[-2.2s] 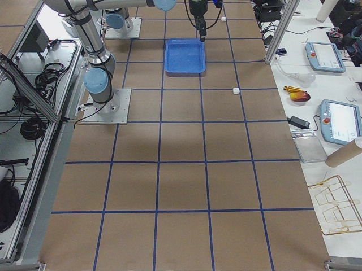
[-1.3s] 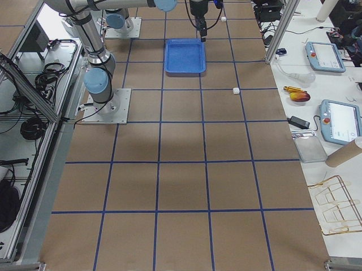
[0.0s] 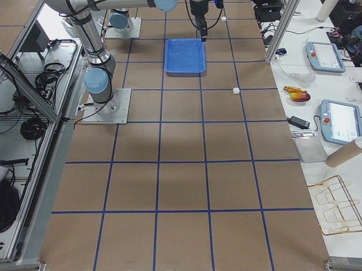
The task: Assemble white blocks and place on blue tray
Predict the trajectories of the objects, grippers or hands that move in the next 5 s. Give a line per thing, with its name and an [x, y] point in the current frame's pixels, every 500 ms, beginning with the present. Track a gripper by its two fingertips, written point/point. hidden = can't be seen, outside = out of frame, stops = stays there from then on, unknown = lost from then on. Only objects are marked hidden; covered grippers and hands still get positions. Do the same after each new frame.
small white block: [223, 19] [223, 19] [223, 19] [223, 19] [223, 19] [223, 19] hidden hidden hidden [197, 41] hidden
robot's left gripper: outside/[215, 3] [218, 6]/[220, 12] [220, 11]/[223, 18] [221, 15]/[224, 22] [222, 18]/[224, 23] [223, 20]/[224, 23] [222, 19]/[223, 21] [217, 20]/[218, 23] [208, 28]/[209, 30] [198, 39]/[199, 42] [190, 49]/[191, 52]
robot's right gripper: [200, 31]/[204, 42] [200, 31]/[204, 42] [200, 31]/[204, 42] [200, 31]/[204, 42] [200, 32]/[204, 42] [200, 31]/[204, 42] [203, 35]/[206, 46] [220, 59]/[228, 70] [228, 77]/[241, 84] [229, 82]/[244, 84] [227, 84]/[242, 84]

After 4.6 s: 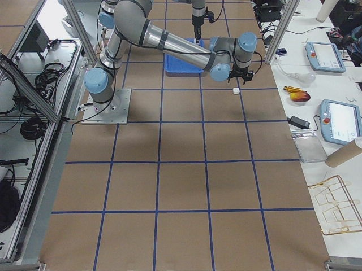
small white block: [197, 41] hidden hidden hidden hidden hidden [186, 55] hidden hidden [186, 55] hidden
small white block: [236, 90] [236, 90] [236, 90] [236, 90] hidden hidden hidden hidden [238, 82] hidden [205, 53]
robot's left gripper: [196, 41]/[197, 44] [190, 50]/[190, 53] [187, 52]/[188, 55] [187, 53]/[187, 56] [185, 54]/[186, 57] [185, 52]/[186, 58] [190, 50]/[191, 53] [191, 48]/[192, 49] [190, 48]/[190, 48] stops
robot's right gripper: [229, 82]/[243, 84] [227, 85]/[242, 84] [229, 88]/[242, 86] [231, 90]/[243, 89] [233, 91]/[244, 90] [234, 92]/[243, 91] [234, 92]/[242, 91] [235, 91]/[241, 90] [235, 83]/[241, 83] [225, 60]/[230, 60] [207, 51]/[212, 51]

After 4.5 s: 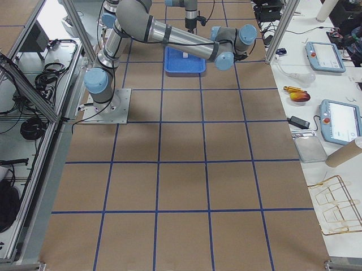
small white block: hidden [205, 53] [201, 55] [194, 57] [188, 59] [186, 60] stops
robot's right gripper: [226, 61]/[232, 61] [208, 51]/[214, 51] [194, 59]/[199, 59] [188, 59]/[193, 60] [187, 59]/[192, 60] [185, 60]/[190, 60] stops

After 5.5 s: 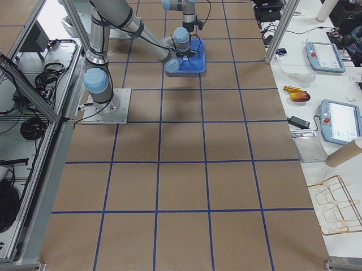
robot's left gripper: [187, 51]/[187, 51] [187, 51]/[187, 51] [187, 52]/[187, 52] [187, 52]/[187, 52] [187, 52]/[187, 52] [186, 52]/[186, 53] [186, 53]/[186, 53] [185, 54]/[185, 54] [189, 50]/[189, 50] [197, 30]/[198, 31] outside/[196, 1]
robot's right gripper: [183, 59]/[188, 58] [183, 59]/[188, 59] [182, 60]/[187, 60] [181, 59]/[189, 60] [180, 56]/[193, 56] [179, 49]/[192, 51] [177, 35]/[192, 40] [181, 23]/[194, 32] [190, 23]/[197, 35] [194, 31]/[195, 41] [192, 37]/[193, 46]

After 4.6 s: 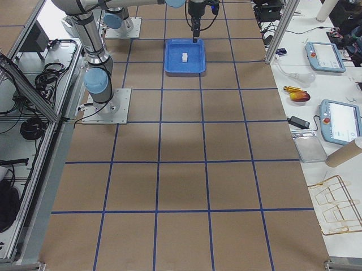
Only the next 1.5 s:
robot's left gripper: [198, 23]/[198, 24] outside outside outside

